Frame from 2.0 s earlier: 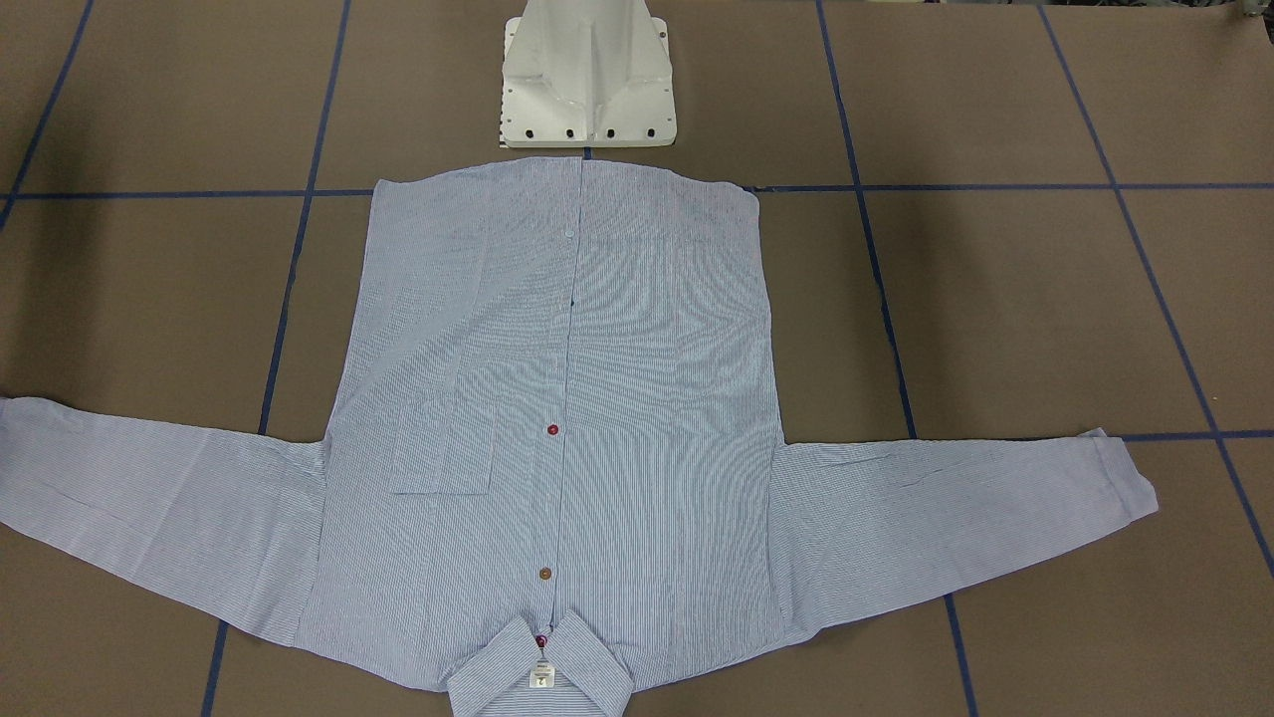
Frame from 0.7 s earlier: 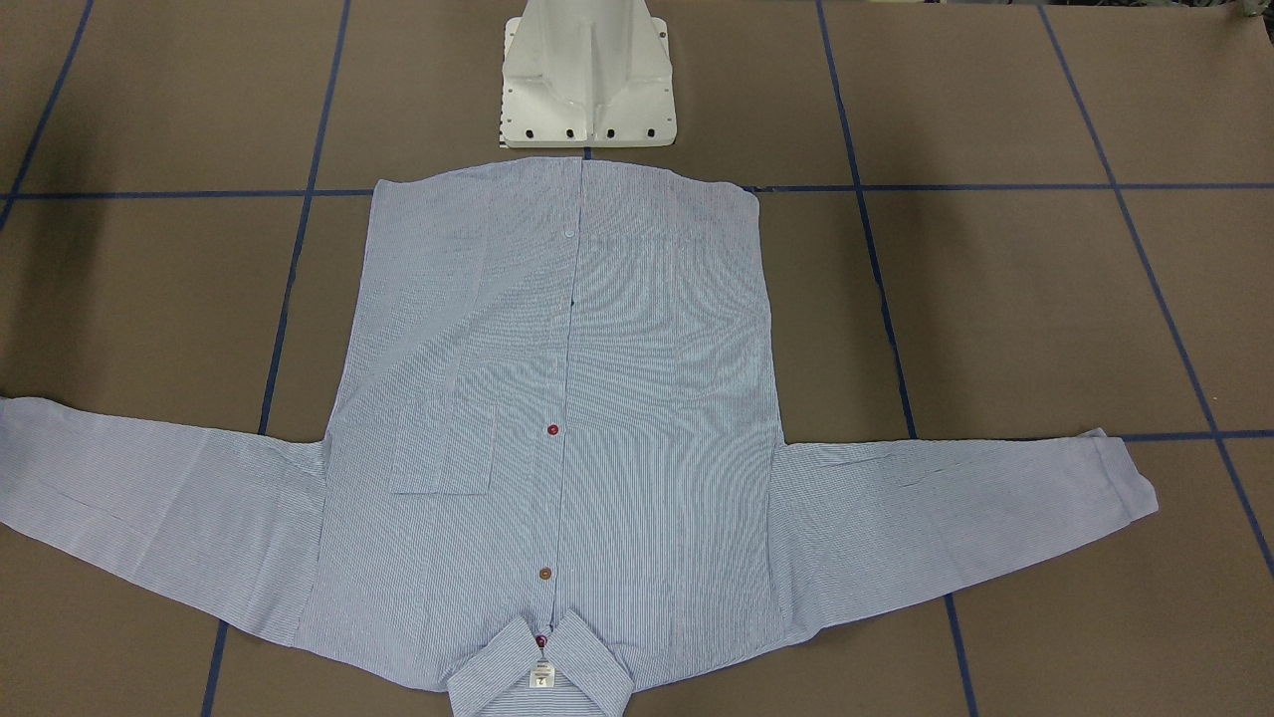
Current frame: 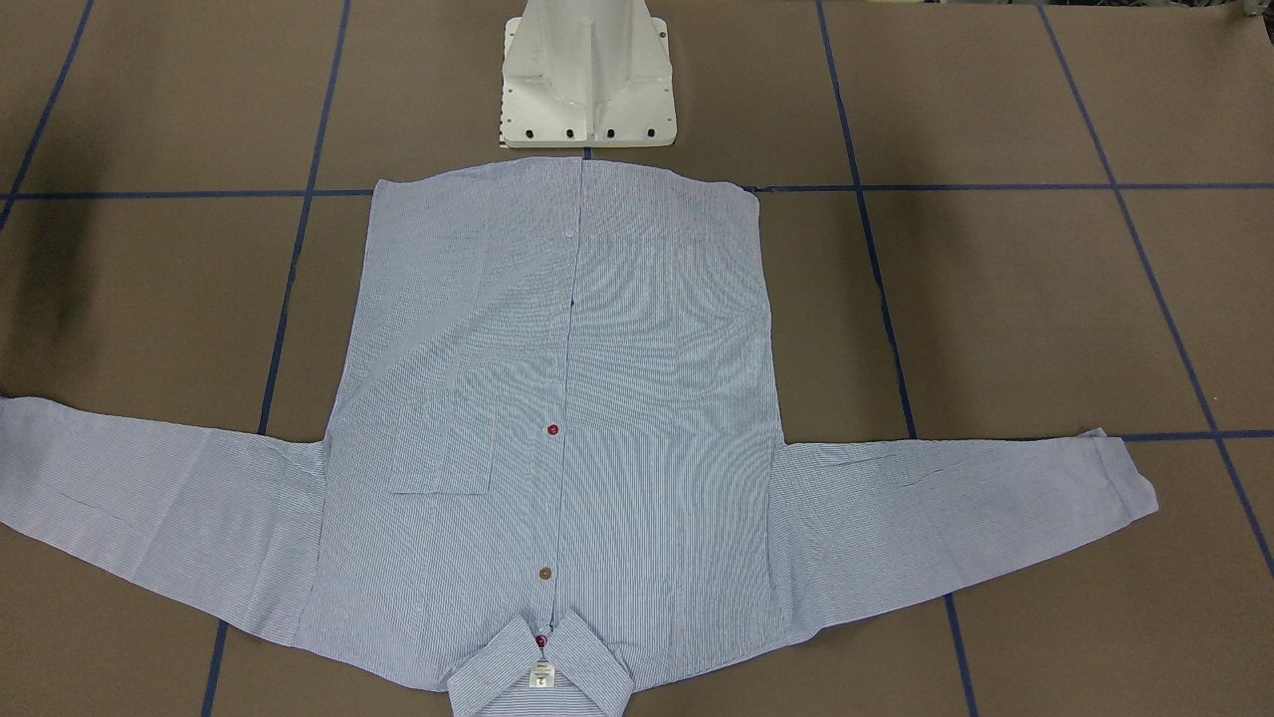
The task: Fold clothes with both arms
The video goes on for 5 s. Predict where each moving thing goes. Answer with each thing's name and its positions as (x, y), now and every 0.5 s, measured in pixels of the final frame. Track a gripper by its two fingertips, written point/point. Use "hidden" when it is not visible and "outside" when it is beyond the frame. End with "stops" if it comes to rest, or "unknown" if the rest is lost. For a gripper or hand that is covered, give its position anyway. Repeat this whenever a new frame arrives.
blue striped shirt: (557, 442) (557, 442) (557, 442) (557, 442) (557, 442) (568, 442) (598, 442) (611, 440) stops
robot's right gripper: outside outside outside (4, 411)/outside outside (45, 412)/(44, 412) (365, 433)/(364, 433) (583, 444)/(582, 444) (645, 437)/(644, 437) (672, 428)/(671, 427) (727, 417)/(677, 405)

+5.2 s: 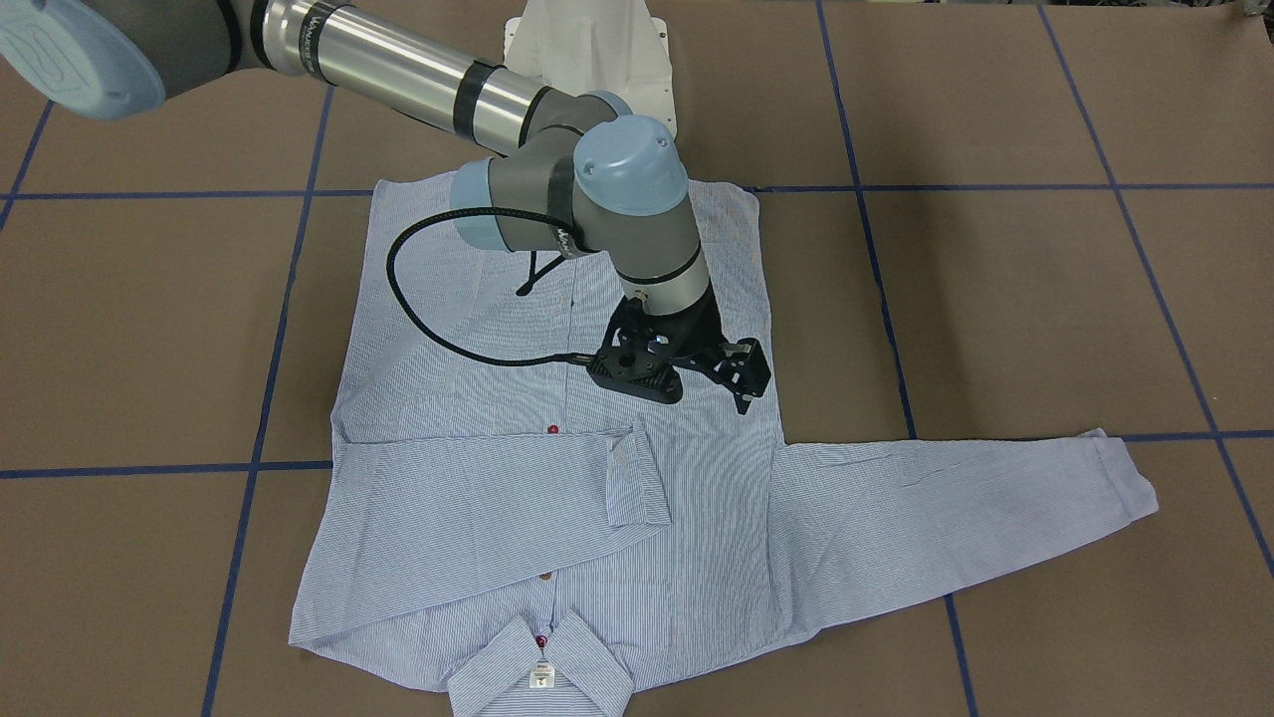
blue striped shirt: (617, 438) (617, 438) (617, 438) (617, 438) (617, 438) (617, 438) (617, 438) (617, 438) (615, 438) (600, 437) (585, 435)
robot's left gripper: outside outside/(1247, 321) (1227, 405)/(1167, 401) (1144, 449)/(1109, 446) (1118, 451)/(1084, 448) (1116, 439)/(1075, 435) (1123, 438)/(1081, 435) (1125, 444)/(1089, 443) (1112, 450)/(1107, 450) (1104, 454)/(1104, 454) (962, 452)/(962, 452)
robot's right gripper: (739, 408)/(670, 392) (597, 403)/(531, 385) (448, 387)/(385, 372) (411, 372)/(348, 358) (409, 374)/(346, 360) (414, 372)/(352, 359) (422, 371)/(359, 358) (423, 372)/(360, 359) (424, 372)/(361, 359) (423, 370)/(360, 358) (348, 380)/(284, 366)

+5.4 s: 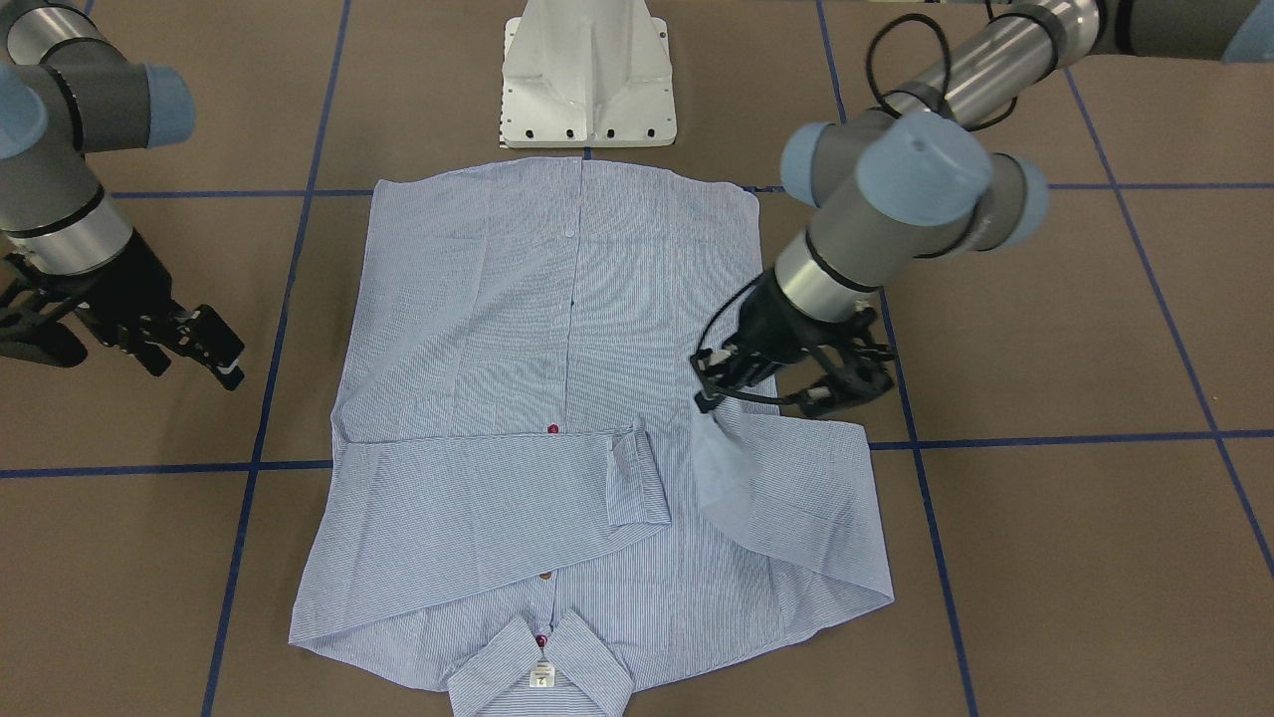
robot's left gripper: (704, 409)/(703, 409) (524, 398)/(524, 398) (476, 389)/(476, 390) (456, 391)/(454, 391) (438, 382)/(427, 385) (487, 348)/(453, 353) (629, 299)/(596, 297) (689, 288)/(654, 283) stops
robot's right gripper: (237, 384)/(169, 372) (189, 379)/(118, 367) (185, 379)/(114, 367) (180, 379)/(110, 366) (174, 375)/(105, 362) (252, 340)/(193, 330) (386, 253)/(338, 241) (406, 203)/(364, 186) (409, 193)/(370, 176) (409, 196)/(372, 180) (401, 198)/(375, 186)

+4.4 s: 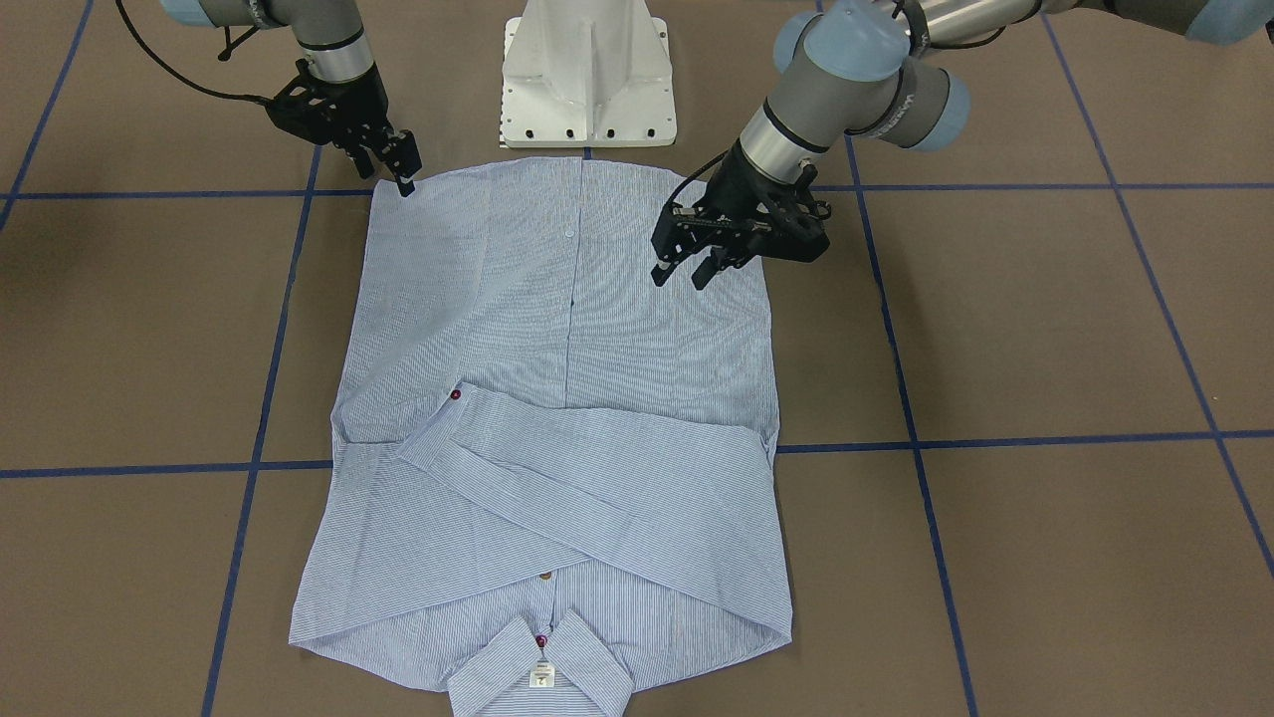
robot's left gripper: (693, 288)/(656, 283) (694, 290)/(656, 286) (694, 290)/(656, 286) (725, 266)/(690, 264) (743, 216)/(711, 218) (748, 205)/(717, 210) (758, 208)/(729, 214) (762, 205)/(733, 211) (760, 201)/(731, 208) (759, 203)/(735, 208) (748, 203)/(747, 203)
robot's right gripper: (408, 196)/(371, 179) (404, 198)/(373, 184) (388, 193)/(385, 192) (391, 182)/(390, 182) stops

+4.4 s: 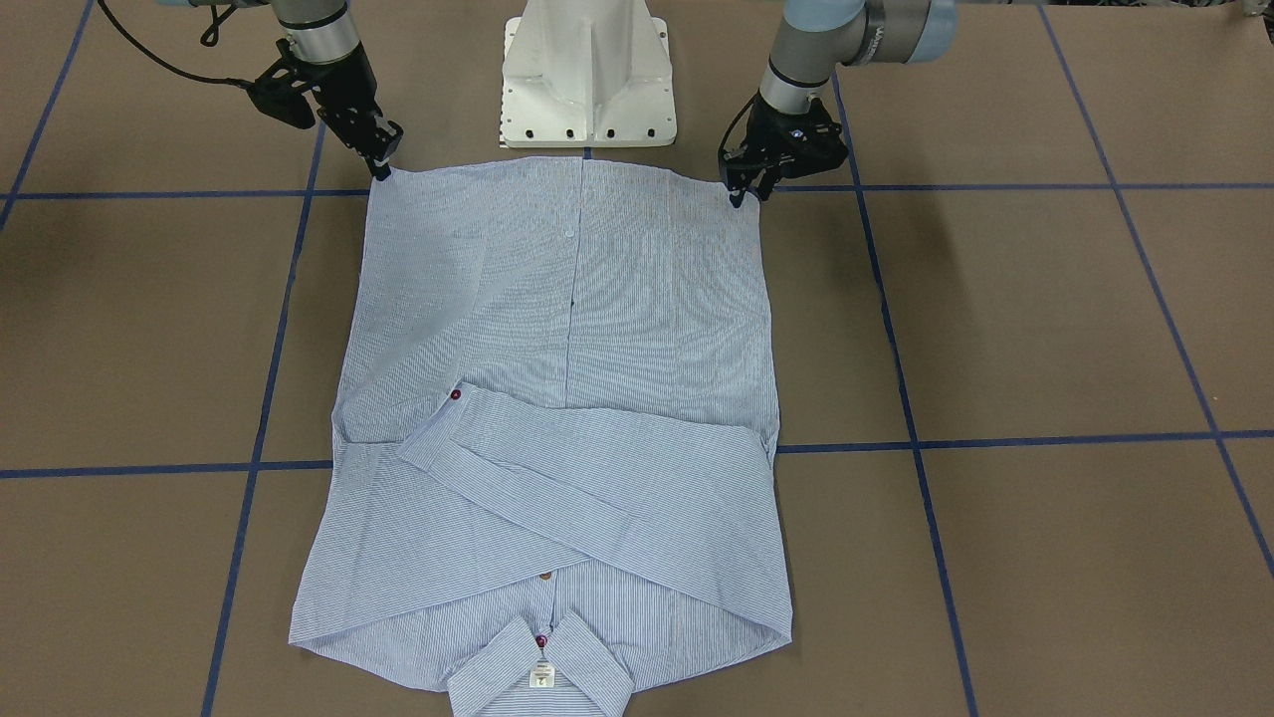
blue striped shirt: (555, 430) (557, 423) (558, 417) (559, 405) (559, 392) (559, 388) (559, 394) (561, 415) (563, 440) (561, 470) (560, 500)
robot's left gripper: (759, 202)/(732, 208) (750, 205)/(747, 205) (749, 185)/(749, 185) (738, 136)/(738, 136) (740, 136)/(740, 136) (777, 155)/(776, 155) (789, 208)/(789, 208) (819, 254)/(818, 254) (834, 267)/(834, 268) (814, 343)/(813, 343) (799, 425)/(799, 425)
robot's right gripper: (385, 179)/(384, 179) (385, 176)/(385, 176) (381, 172)/(380, 172) (369, 143)/(369, 143) (358, 133)/(357, 133) (349, 132)/(348, 132) (319, 162)/(319, 162) (310, 213)/(310, 213) (301, 244)/(300, 244) (311, 331)/(311, 331) (316, 419)/(316, 419)

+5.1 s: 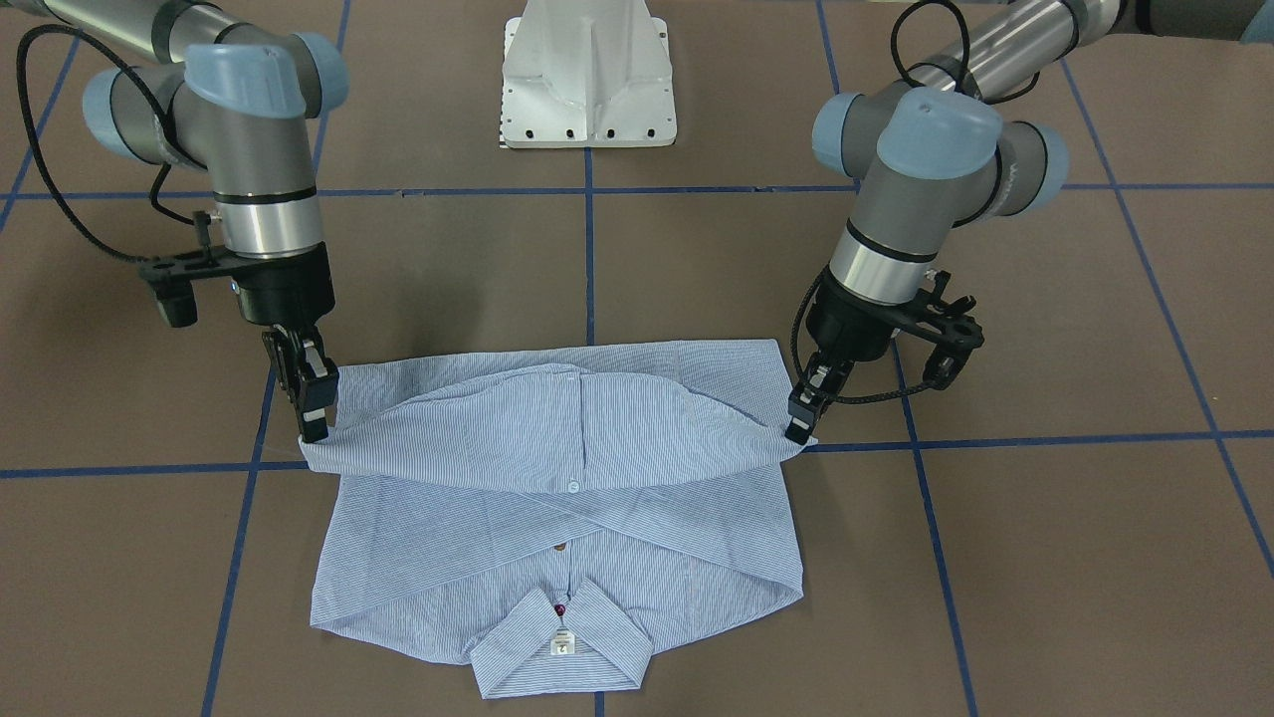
blue striped shirt: (559, 506) (561, 508) (562, 510) (563, 512) (563, 512) (563, 512) (563, 512) (563, 512) (563, 512) (543, 432) (519, 338)
robot's left gripper: (797, 439)/(797, 440) (796, 507)/(795, 507) (811, 556)/(811, 556) (859, 579)/(837, 603) (873, 542)/(838, 570) (881, 506)/(847, 529) (884, 503)/(850, 526) (886, 504)/(851, 527) (886, 504)/(853, 527) (885, 494)/(852, 516) (876, 433)/(840, 447)
robot's right gripper: (315, 439)/(315, 438) (307, 503)/(306, 503) (315, 552)/(315, 551) (309, 626)/(294, 605) (328, 574)/(287, 533) (350, 430)/(314, 401) (374, 404)/(342, 376) (363, 401)/(335, 376) (358, 391)/(349, 382) (372, 316)/(371, 316) (431, 158)/(431, 158)

